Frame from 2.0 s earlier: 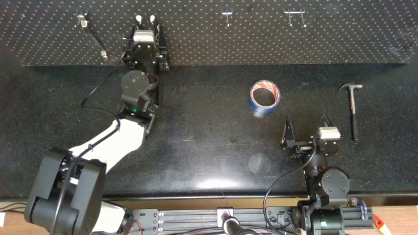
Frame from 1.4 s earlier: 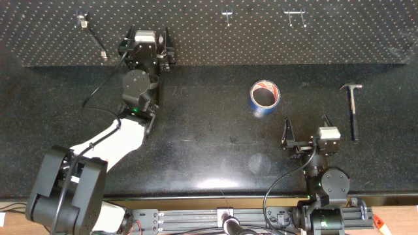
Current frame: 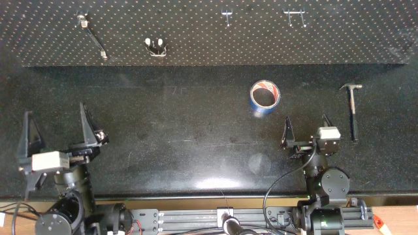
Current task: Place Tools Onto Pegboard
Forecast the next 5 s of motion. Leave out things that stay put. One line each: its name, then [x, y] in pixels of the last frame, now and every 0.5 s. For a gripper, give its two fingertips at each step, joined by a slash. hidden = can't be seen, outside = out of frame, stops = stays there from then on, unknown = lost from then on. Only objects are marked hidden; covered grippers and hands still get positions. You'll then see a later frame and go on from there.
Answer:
robot's left gripper: [33, 106]/[85, 100] [55, 112]/[100, 107] [88, 118]/[125, 116] stops
robot's right gripper: [289, 118]/[323, 117] [289, 118]/[323, 117] [289, 118]/[323, 117] [289, 118]/[323, 117] [289, 118]/[323, 117] [297, 117]/[331, 119] [314, 92]/[353, 96] [312, 72]/[349, 77] [273, 74]/[306, 74] [243, 93]/[273, 91] [242, 102]/[271, 102]

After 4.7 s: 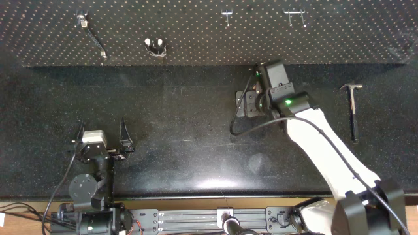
blue tape roll: [265, 97] [265, 97] hidden hidden hidden hidden hidden hidden [273, 64] [258, 49] [240, 32]
robot's right gripper: [239, 100]/[268, 99] [243, 101]/[272, 101] [251, 101]/[265, 102] [255, 102]/[262, 102] [257, 102]/[260, 102] [258, 102]/[259, 102] [258, 102]/[259, 102] [258, 82]/[259, 82] [260, 73]/[262, 72] [238, 56]/[239, 55] [225, 45]/[226, 44]

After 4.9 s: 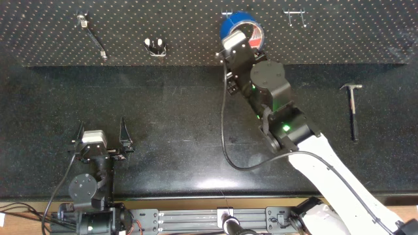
blue tape roll: [242, 33] [234, 30] [237, 28] [235, 26] [231, 26] stops
robot's right gripper: [227, 46]/[228, 45] [218, 44]/[219, 43] [223, 37]/[224, 36] [221, 36]/[222, 35] [214, 39]/[228, 32] [211, 45]/[240, 30] [265, 64]/[302, 50] [332, 66]/[372, 66] [343, 75]/[382, 81] [352, 85]/[391, 93] [368, 120]/[407, 124]

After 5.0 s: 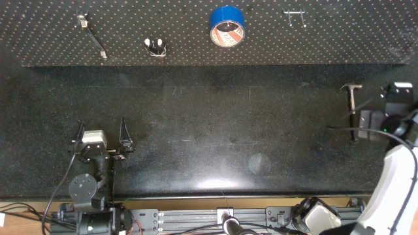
robot's right gripper: [368, 120]/[407, 124] [351, 135]/[385, 132] [351, 140]/[382, 136] [357, 132]/[390, 129] [350, 128]/[382, 126] [345, 128]/[376, 127] [341, 129]/[371, 127] [341, 130]/[371, 129] [341, 130]/[371, 129] [340, 126]/[370, 125] [339, 125]/[369, 124]

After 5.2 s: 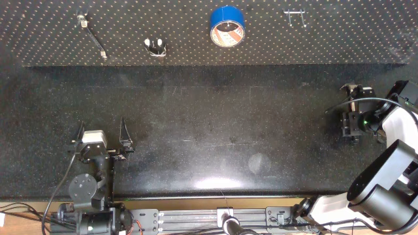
black-handled claw hammer: [353, 111] [353, 111] [349, 111] [349, 111] [349, 111] [348, 110] [342, 106] [329, 99] [307, 86] [310, 55] [299, 43]
robot's right gripper: [344, 125]/[365, 124] [349, 125]/[359, 125] [352, 125]/[356, 125] [352, 125]/[356, 125] [353, 125]/[355, 125] [353, 125]/[354, 124] [351, 119]/[352, 119] [327, 112]/[328, 112] [308, 103]/[309, 103] [313, 65]/[315, 64] [299, 58]/[300, 58]

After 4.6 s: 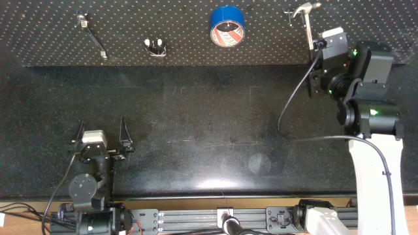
black-handled claw hammer: [310, 48] [296, 42] [299, 39] [300, 37] [295, 37] [293, 36] [292, 35] stops
robot's right gripper: [312, 62]/[314, 62] [299, 58]/[300, 57] [301, 54]/[302, 53] [301, 51]/[302, 51] [294, 53]/[295, 52] [295, 55]/[296, 55] [292, 57]/[293, 57] [276, 58]/[309, 57] [280, 49]/[315, 48] [282, 48]/[317, 46] [304, 42]/[347, 40]

